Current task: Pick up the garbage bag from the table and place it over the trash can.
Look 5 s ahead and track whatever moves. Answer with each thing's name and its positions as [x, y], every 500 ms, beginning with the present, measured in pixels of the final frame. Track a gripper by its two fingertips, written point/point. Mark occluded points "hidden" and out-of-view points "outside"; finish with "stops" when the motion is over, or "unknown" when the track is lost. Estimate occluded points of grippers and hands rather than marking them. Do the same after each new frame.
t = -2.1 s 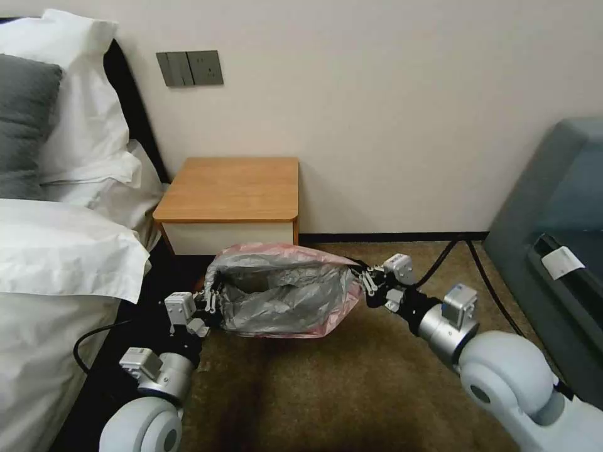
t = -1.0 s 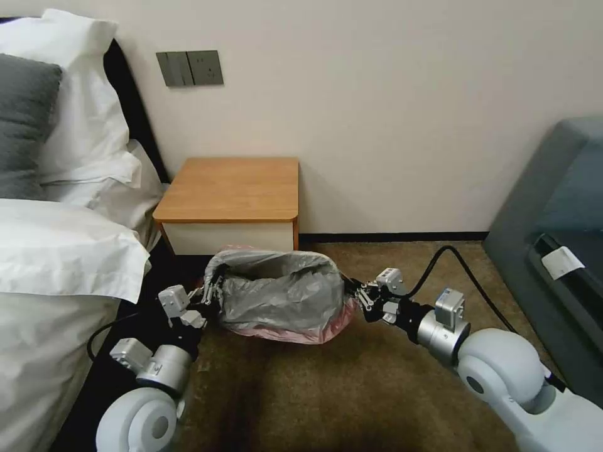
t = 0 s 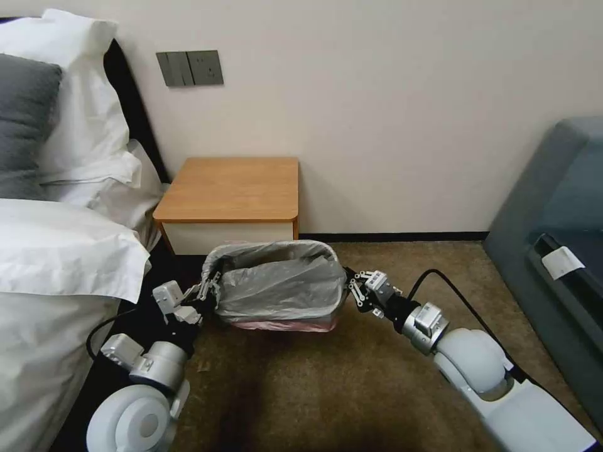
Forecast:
gray garbage bag with pink drawstring: [275, 286] [274, 285] [271, 284] [267, 282] [269, 288] [272, 293] [274, 294] [275, 294] [278, 293] [284, 292] [289, 292]
small rectangular trash can: [274, 289] [273, 288] [269, 286] [264, 285] [268, 290] [272, 296] [274, 297] [275, 297] [278, 296] [284, 295] [289, 295]
robot's left gripper: [218, 261]/[220, 260] [219, 261]/[221, 260] [215, 263]/[217, 262] [209, 265]/[211, 264] [212, 269]/[215, 268] [221, 267]/[224, 267] [221, 264]/[224, 264] [223, 264]/[226, 264] [226, 265]/[229, 265] [231, 265]/[234, 265] [234, 265]/[237, 265]
robot's right gripper: [336, 268]/[336, 268] [337, 262]/[336, 262] [347, 258]/[337, 268] [375, 249]/[345, 274] [378, 213]/[342, 244] [285, 263]/[278, 282] [257, 279]/[257, 279] [260, 280]/[260, 280] [267, 287]/[267, 287] [266, 289]/[266, 289] [275, 290]/[275, 290]

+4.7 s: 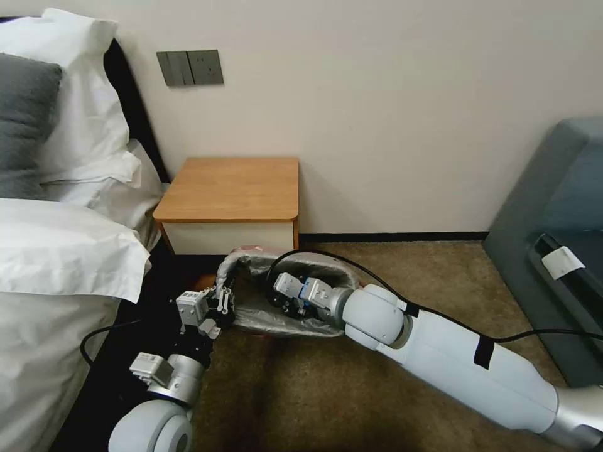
gray garbage bag with pink drawstring: [286, 292] [290, 293] [292, 295] [286, 297] [279, 299] [273, 307] [272, 319] [281, 331] [294, 344] [303, 354] [305, 359]
small rectangular trash can: [286, 295] [290, 296] [292, 298] [286, 300] [279, 302] [273, 309] [271, 321] [278, 333] [292, 346] [301, 355] [303, 361]
robot's left gripper: [231, 264]/[234, 265] [235, 266]/[238, 267] [238, 267]/[241, 268] [234, 269]/[237, 269] [224, 272]/[227, 272] [216, 285]/[219, 285] [219, 303]/[221, 302] [224, 316]/[227, 315] [246, 329]/[248, 328] [247, 333]/[250, 333] [252, 341]/[255, 341]
robot's right gripper: [272, 288]/[272, 288] [274, 289]/[274, 289] [271, 286]/[271, 286] [270, 289]/[270, 289] [272, 288]/[272, 288] [298, 275]/[298, 275] [365, 244]/[353, 250] [414, 275]/[372, 284] [427, 273]/[376, 282] [427, 269]/[376, 278] [428, 269]/[377, 278]

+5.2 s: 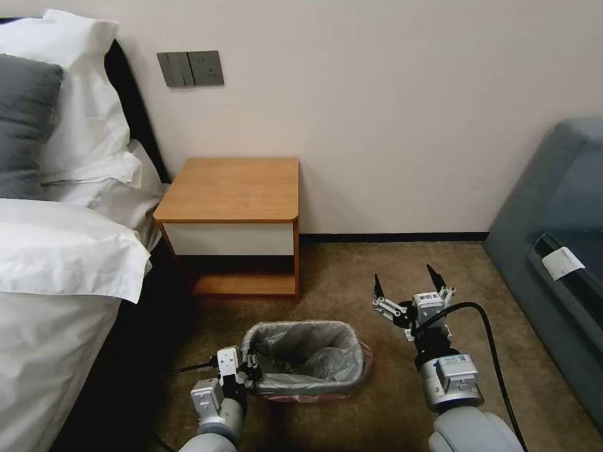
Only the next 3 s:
gray garbage bag with pink drawstring: [306, 362] [298, 350] stops
robot's left gripper: [251, 342]/[254, 341] [240, 343]/[260, 339] [222, 336]/[262, 330] [173, 289]/[220, 287] [177, 285]/[230, 290] [129, 316]/[188, 312] [127, 318]/[186, 314]
robot's right gripper: [428, 268]/[377, 277] [426, 267]/[375, 275] [422, 267]/[372, 276] [423, 285]/[372, 291] [448, 290]/[391, 293] [470, 308]/[410, 310] [472, 310]/[411, 312]

